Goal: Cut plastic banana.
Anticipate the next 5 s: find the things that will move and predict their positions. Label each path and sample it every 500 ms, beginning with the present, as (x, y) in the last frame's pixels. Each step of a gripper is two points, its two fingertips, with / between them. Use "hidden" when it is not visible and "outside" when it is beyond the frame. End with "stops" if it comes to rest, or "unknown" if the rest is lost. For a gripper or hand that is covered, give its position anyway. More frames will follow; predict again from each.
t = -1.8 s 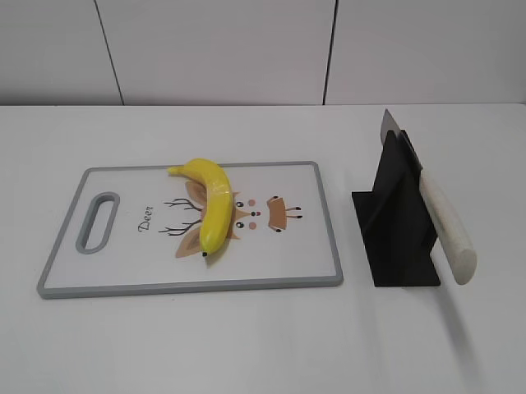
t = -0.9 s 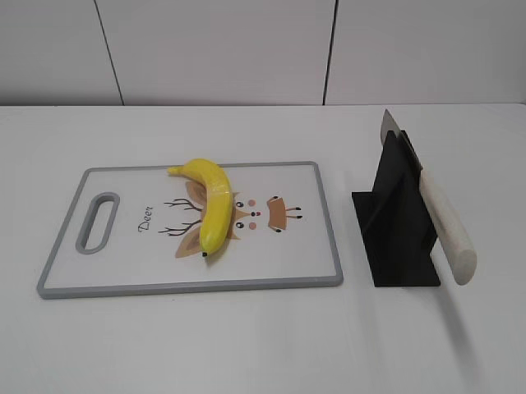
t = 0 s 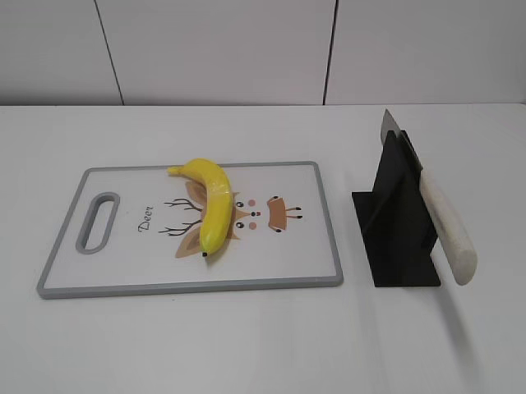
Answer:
knife with white handle: (428, 196) (428, 196) (428, 196) (428, 196) (432, 187) (440, 170) (427, 167) (360, 87) (299, 80) (238, 116) (229, 134)
robot's left gripper: outside outside outside outside outside outside outside outside outside (103, 43)/(108, 79) (167, 118)/(165, 145)
robot's right gripper: outside outside (453, 215)/(511, 214) (416, 255)/(468, 256) (425, 263)/(442, 264) (432, 235)/(450, 237) (445, 202)/(462, 202) (411, 106)/(420, 97) (358, 94)/(361, 84) (308, 121)/(306, 112) (294, 140)/(292, 130)

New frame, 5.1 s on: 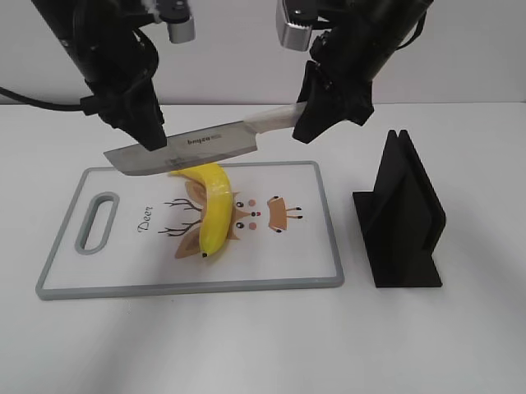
knife with white handle: (228, 136) (228, 130) (232, 126) (243, 153) (253, 172) (253, 118) (267, 119) (280, 114) (321, 57) (364, 3) (412, 47)
robot's left gripper: (166, 122)/(164, 148) (160, 135)/(158, 160) (160, 152)/(160, 153) (177, 168)/(177, 168) (195, 202)/(195, 203) (184, 133)/(184, 134) (186, 108)/(187, 122) (172, 71)/(193, 108) (36, 24)/(90, 53) outside outside
robot's right gripper: (294, 142)/(292, 132) (291, 137)/(289, 127) (290, 132)/(289, 122) (309, 166)/(308, 158) (314, 203)/(313, 195) (320, 137)/(319, 127) (322, 127)/(321, 117) (326, 124)/(327, 115) (345, 79)/(354, 73) (371, 8)/(385, 7) (430, 58)/(447, 59)

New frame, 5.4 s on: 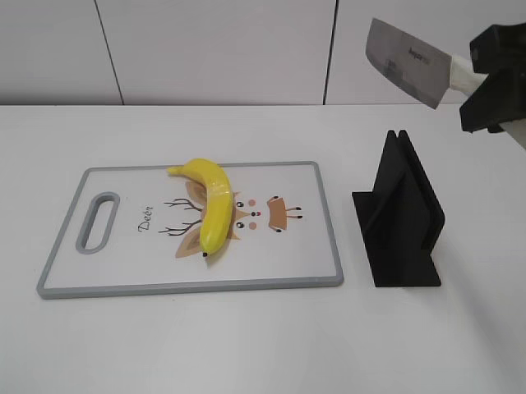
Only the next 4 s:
knife with white handle: (451, 81) (457, 127) (449, 150) (440, 170) (435, 183) (430, 196) stops
robot's right gripper: (472, 119)/(491, 121) (470, 155)/(489, 158) (448, 178)/(466, 179) (442, 203)/(460, 204) (412, 208)/(466, 209) (467, 232)/outside outside outside outside

